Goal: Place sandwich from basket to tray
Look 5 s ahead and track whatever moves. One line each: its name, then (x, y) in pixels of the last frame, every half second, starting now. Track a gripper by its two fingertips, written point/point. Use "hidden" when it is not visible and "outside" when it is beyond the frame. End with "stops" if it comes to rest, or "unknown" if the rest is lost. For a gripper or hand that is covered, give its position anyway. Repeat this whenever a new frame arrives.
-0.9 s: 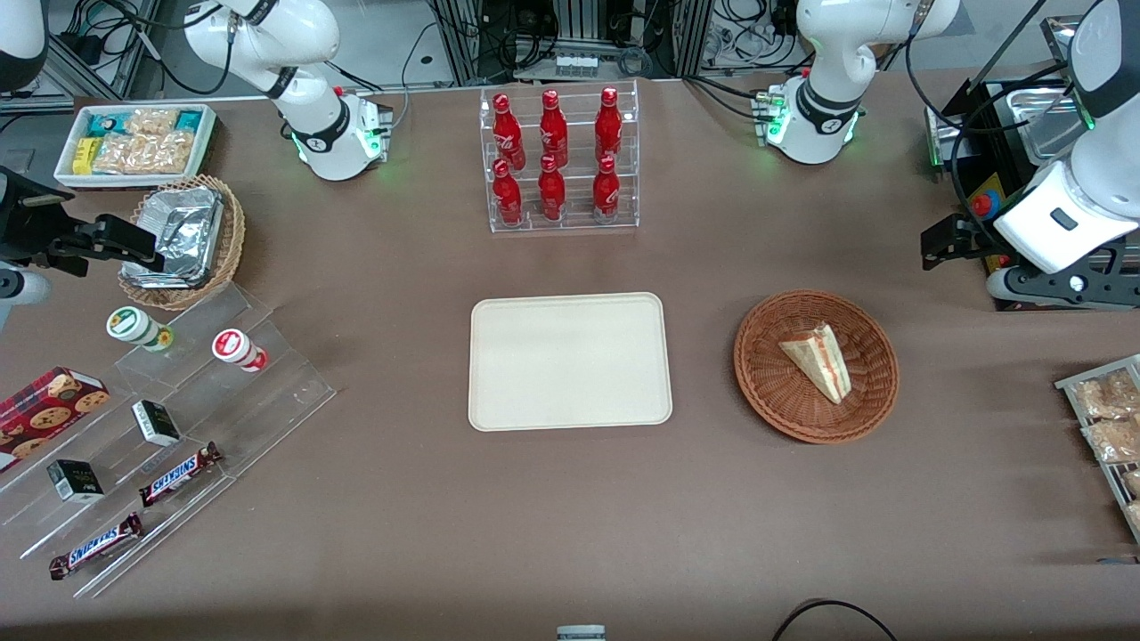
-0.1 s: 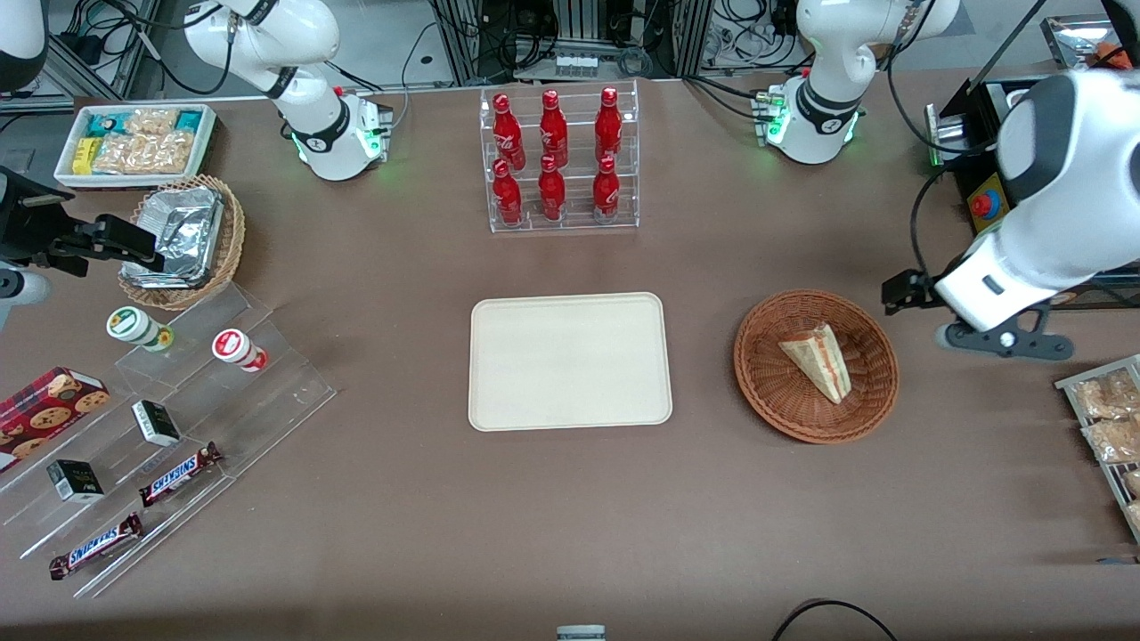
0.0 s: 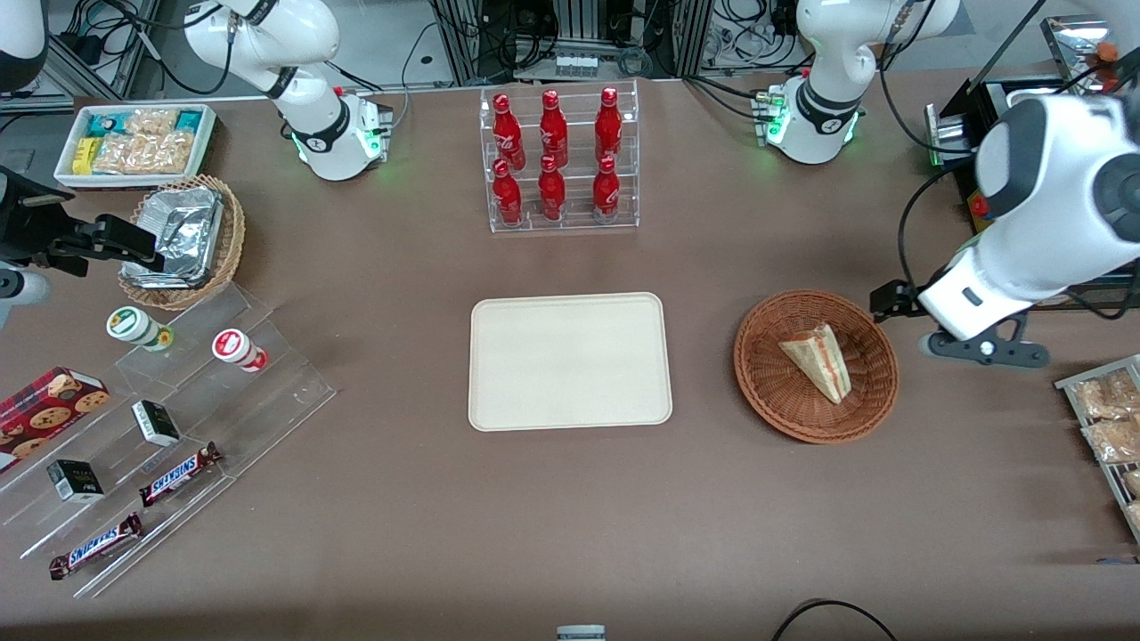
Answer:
triangular sandwich: (818, 361) (818, 361) (818, 361) (818, 361) (818, 361) (818, 361) (774, 365) (717, 369) (660, 373) (617, 366) (578, 355)
gripper: (878, 318)/(942, 325) (829, 338)/(884, 340) (810, 349)/(855, 329) (808, 358)/(843, 326) (800, 356)/(834, 325) (801, 352)/(826, 329) (813, 349)/(824, 341) (779, 352)/(787, 348) (663, 348)/(671, 347) (588, 332)/(596, 331) (572, 328)/(580, 327)

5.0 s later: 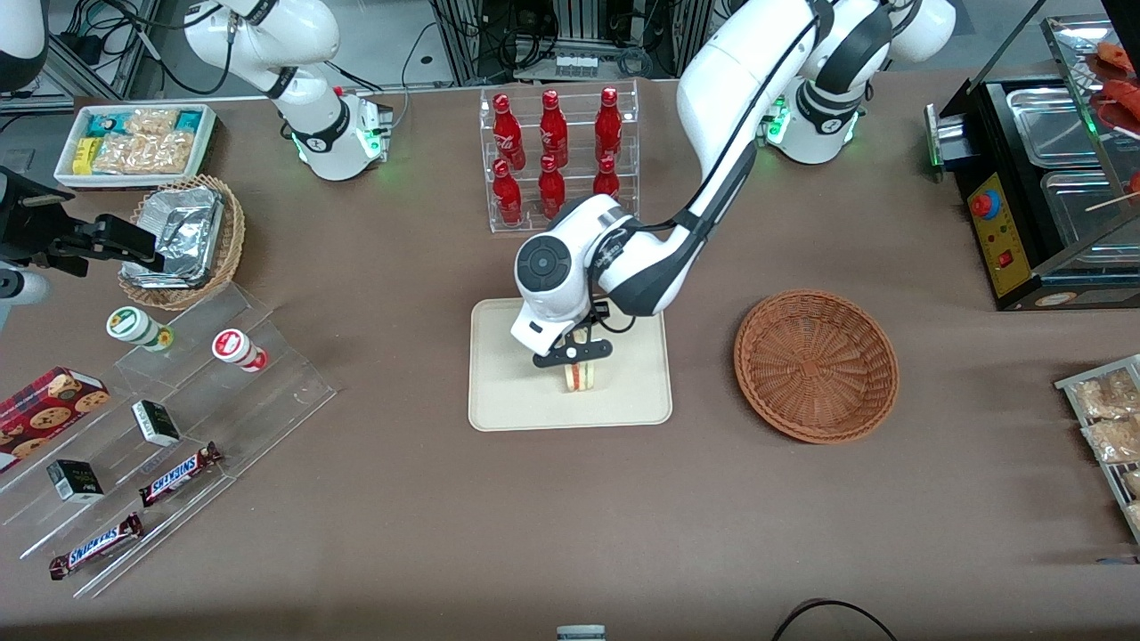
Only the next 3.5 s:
gripper: (572, 328)/(580, 327) (564, 328)/(571, 326) (540, 337)/(578, 328) (543, 344)/(596, 331) (633, 367)/(688, 353) (737, 361)/(796, 354) (827, 323)/(891, 323) (903, 274)/(972, 276)

